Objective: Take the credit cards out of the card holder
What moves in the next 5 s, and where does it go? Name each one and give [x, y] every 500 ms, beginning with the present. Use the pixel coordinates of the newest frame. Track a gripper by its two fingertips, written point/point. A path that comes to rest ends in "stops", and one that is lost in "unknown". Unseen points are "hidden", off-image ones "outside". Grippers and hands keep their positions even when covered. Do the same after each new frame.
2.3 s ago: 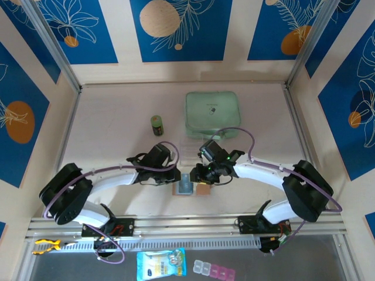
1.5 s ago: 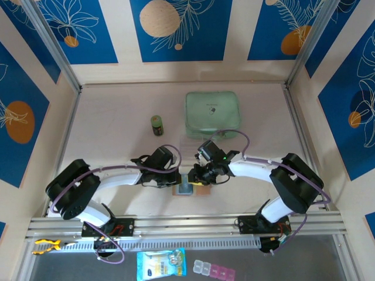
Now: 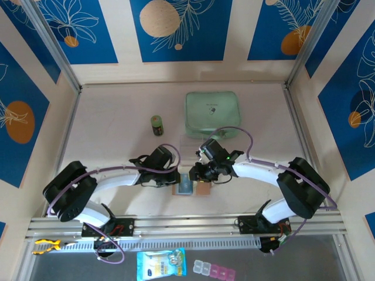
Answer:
blue credit card: [185, 183] [185, 183] [185, 183] [188, 183] [190, 183] [190, 183] [191, 183] [191, 183] [191, 183] [191, 183] [196, 183]
robot's right gripper: [194, 173]/[198, 174] [192, 175]/[196, 176] [192, 177]/[195, 178] [193, 176]/[197, 177] [196, 177]/[200, 177] [195, 172]/[200, 173] [197, 174]/[202, 176] [199, 176]/[203, 178] [196, 177]/[199, 178] [197, 176]/[198, 177] [205, 177]/[206, 177]

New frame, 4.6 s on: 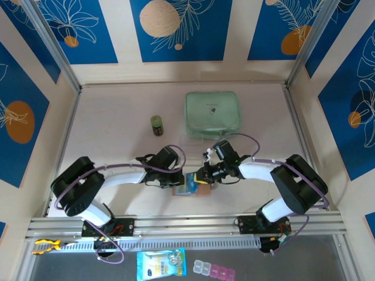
blue credit card: [192, 183] [197, 183] [199, 178] [198, 163] [197, 154] [194, 147] [194, 152] [193, 157] stops
robot's left gripper: [184, 182]/[184, 182] [183, 182]/[183, 182] [183, 180]/[183, 180] [174, 175]/[175, 175] [167, 173]/[167, 172] [165, 173]/[166, 173] [164, 173]/[165, 173] [162, 174]/[163, 174] [162, 174]/[163, 174] [165, 175]/[166, 174] [171, 173]/[171, 173]
robot's right gripper: [198, 175]/[199, 176] [206, 177]/[207, 177] [204, 174]/[205, 175] [205, 161]/[206, 161] [201, 142]/[201, 142] [200, 142]/[200, 142] [201, 147]/[201, 147] [198, 152]/[198, 152] [198, 155]/[198, 152] [197, 144]/[198, 141] [196, 160]/[197, 159]

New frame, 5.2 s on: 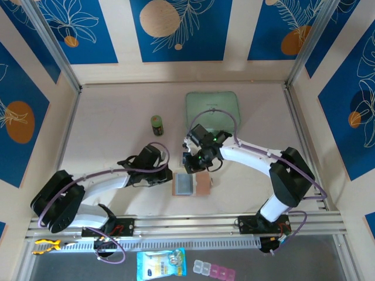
robot's left gripper: [172, 176]/[173, 176] [175, 178]/[175, 178] [175, 180]/[175, 180] [174, 181]/[174, 181] [174, 181]/[174, 181] [173, 180]/[173, 180] [173, 180]/[173, 180] [173, 181]/[173, 181] [173, 181]/[173, 181] [171, 179]/[172, 178] [178, 178]/[182, 176]
robot's right gripper: [192, 166]/[194, 166] [191, 175]/[195, 176] [185, 175]/[193, 176] [185, 178]/[192, 179] [187, 178]/[195, 179] [190, 178]/[197, 179] [188, 176]/[193, 177] [187, 178]/[193, 179] [189, 178]/[195, 179] [192, 179]/[197, 180] [192, 179]/[197, 180]

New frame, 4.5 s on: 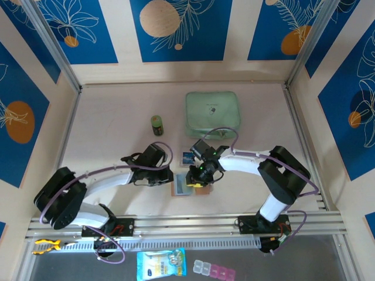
robot's left gripper: [171, 178]/[173, 178] [178, 178]/[182, 177] [181, 181]/[184, 180] [185, 177]/[188, 176] [195, 175]/[199, 175] [200, 176]/[205, 175] [192, 177]/[197, 176] [180, 179]/[183, 178] [179, 181]/[181, 180] stops
robot's right gripper: [192, 179]/[197, 180] [192, 179]/[197, 180] [192, 179]/[197, 180] [196, 173]/[200, 174] [208, 168]/[213, 170] [212, 169]/[217, 171] [208, 171]/[212, 172] [196, 173]/[199, 174] [196, 177]/[198, 178] [198, 179]/[200, 180] [199, 181]/[201, 182]

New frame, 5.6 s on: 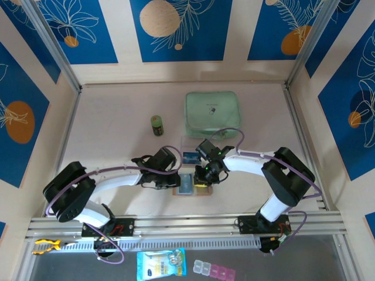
robot's right gripper: [201, 180]/[202, 180] [199, 176]/[202, 177] [191, 173]/[196, 174] [190, 175]/[195, 176] [192, 176]/[196, 178] [193, 176]/[198, 177] [192, 175]/[197, 176] [191, 173]/[196, 174] [194, 175]/[199, 176] stops

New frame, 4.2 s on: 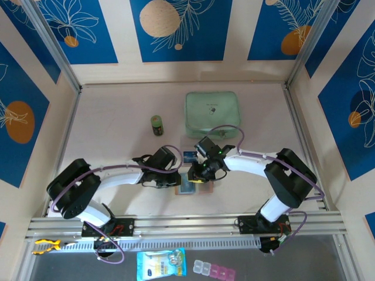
blue credit card: [187, 183] [188, 183] [189, 183] [190, 183] [190, 183] [190, 183] [190, 183] [189, 183] [192, 182] [199, 179] [201, 169]
robot's right gripper: [194, 175]/[198, 176] [193, 176]/[197, 177] [195, 176]/[199, 177] [196, 175]/[201, 176] [198, 174]/[202, 176] [197, 176]/[202, 177] [197, 176]/[201, 178] [197, 177]/[199, 178] [199, 175]/[200, 176] [208, 174]/[208, 174] [210, 165]/[210, 165]

